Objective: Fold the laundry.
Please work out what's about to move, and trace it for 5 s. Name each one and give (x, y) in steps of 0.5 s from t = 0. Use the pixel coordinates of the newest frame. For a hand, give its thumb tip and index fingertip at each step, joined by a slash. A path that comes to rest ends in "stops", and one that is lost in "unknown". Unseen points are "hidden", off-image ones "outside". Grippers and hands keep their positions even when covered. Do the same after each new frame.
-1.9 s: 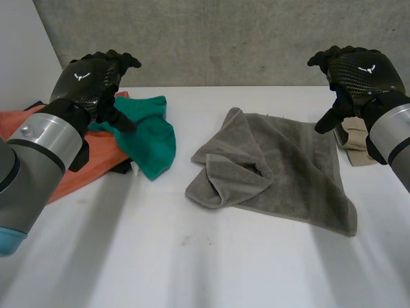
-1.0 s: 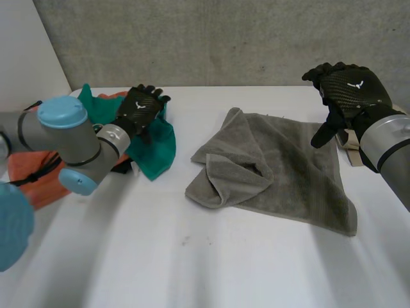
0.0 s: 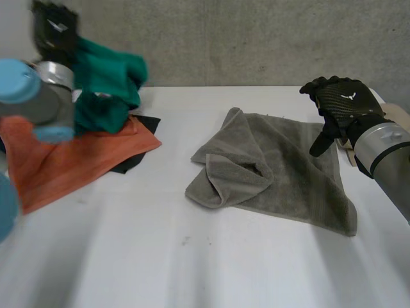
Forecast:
grey towel: (274, 170) (274, 170) (274, 170) (273, 169) (262, 166) (252, 164) (249, 156) (241, 136) (245, 146) (235, 40) (242, 98)
green towel: (101, 86) (80, 101) (59, 115) (55, 118) stops
left robot hand: (72, 56)/(74, 17) (136, 113)/(149, 72) (201, 170)/(223, 128) (209, 157)/(224, 125) (174, 136)/(185, 110) (142, 127)/(153, 103) (131, 123)/(140, 99) (102, 111)/(109, 91) (104, 180)/(113, 164) outside outside
right robot hand: (313, 153)/(301, 91) (328, 178)/(310, 119) (343, 204)/(320, 147) (349, 219)/(325, 162) (339, 227)/(317, 179) (327, 229)/(309, 191) (338, 208)/(323, 175) (369, 159)/(356, 139) (378, 204)/(359, 188) outside outside

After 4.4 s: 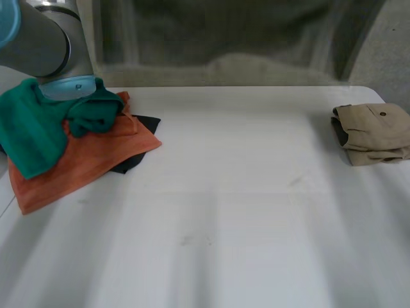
grey towel: (234, 29) (241, 86) (248, 143) (254, 188) (254, 179) (254, 173) (281, 181) (269, 177) (233, 182) (227, 180) (220, 180)
left robot hand: outside outside outside (124, 170)/(131, 148) (140, 146)/(144, 107) (145, 151)/(152, 101) (136, 151)/(144, 97) (120, 142)/(127, 83) (129, 145)/(138, 85) (137, 156)/(150, 96) (153, 164)/(167, 102)
right robot hand: outside outside outside (378, 199)/(360, 177) (374, 183)/(355, 142) (366, 205)/(344, 154) outside (285, 140)/(259, 116) (228, 172)/(193, 127) (226, 170)/(201, 139) (228, 169)/(209, 139)

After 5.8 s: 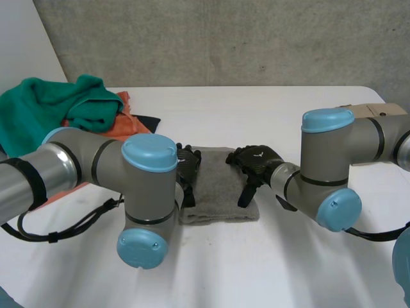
grey towel: (217, 184) (217, 184) (215, 182) (232, 165) (327, 123) (377, 87) (381, 118) stops
green towel: (55, 118) (55, 118) (55, 118) (55, 118) (55, 118) (55, 118) (55, 118) (55, 118) (67, 115) (125, 102) (187, 131)
left robot hand: (190, 204)/(198, 154) (201, 155)/(236, 91) (208, 176)/(250, 115) (203, 176)/(244, 114) (196, 171)/(235, 108) (197, 170)/(235, 107) (199, 173)/(238, 109) (170, 152)/(204, 87) (68, 104)/(77, 52) (133, 89)/(143, 54) (173, 101)/(187, 58)
right robot hand: (242, 204)/(228, 160) (252, 212)/(225, 157) (234, 213)/(217, 164) (250, 182)/(234, 154) (348, 125)/(337, 100) (404, 96)/(400, 61) (403, 139)/(402, 98) outside (315, 145)/(293, 85) (321, 169)/(298, 114) (326, 185)/(301, 133)

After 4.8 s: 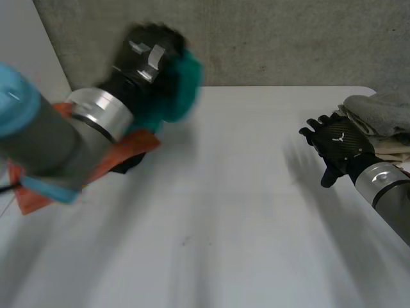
green towel: (160, 94) (227, 186) (227, 186) (231, 182) (247, 211) (248, 219) (247, 219) (247, 219) (248, 215) (269, 202) (269, 203)
left robot hand: (172, 80)/(182, 55) (174, 132)/(195, 62) (143, 172)/(162, 137) (147, 162)/(161, 140) (133, 220)/(159, 179) (135, 202)/(153, 158) (132, 220)/(147, 181) (130, 205)/(143, 173) (134, 186)/(147, 148) (127, 219)/(142, 181) (134, 182)/(142, 168)
right robot hand: (325, 184)/(301, 132) (328, 187)/(300, 135) (266, 246)/(233, 189) (274, 204)/(259, 175) (375, 225)/(335, 176) (337, 213)/(298, 164) (305, 205)/(277, 176) (346, 193)/(327, 173) (382, 175)/(370, 160) (407, 138)/(397, 122) (407, 138)/(397, 122)

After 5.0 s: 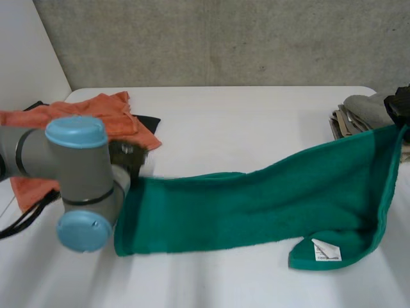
green towel: (269, 203) (251, 98) (243, 85) (243, 133) (242, 141) (239, 139) (234, 133) (235, 146) (234, 152) (232, 149) (234, 137)
left robot hand: (134, 182)/(142, 168) (117, 100)/(122, 83) (115, 90)/(119, 70) (122, 126)/(129, 106) (121, 119)/(128, 99) (119, 107)/(124, 87) (112, 95)/(117, 75) (105, 120)/(111, 102) (103, 125)/(109, 109) (97, 117)/(102, 100) (92, 119)/(97, 103)
right robot hand: (407, 138)/(397, 122) (396, 74)/(385, 54) (384, 95)/(375, 60) (372, 172)/(365, 114) (356, 190)/(343, 139) (342, 205)/(330, 167) (332, 198)/(325, 172) (337, 190)/(328, 166) (335, 200)/(320, 169) (324, 207)/(308, 176) (356, 158)/(341, 140)

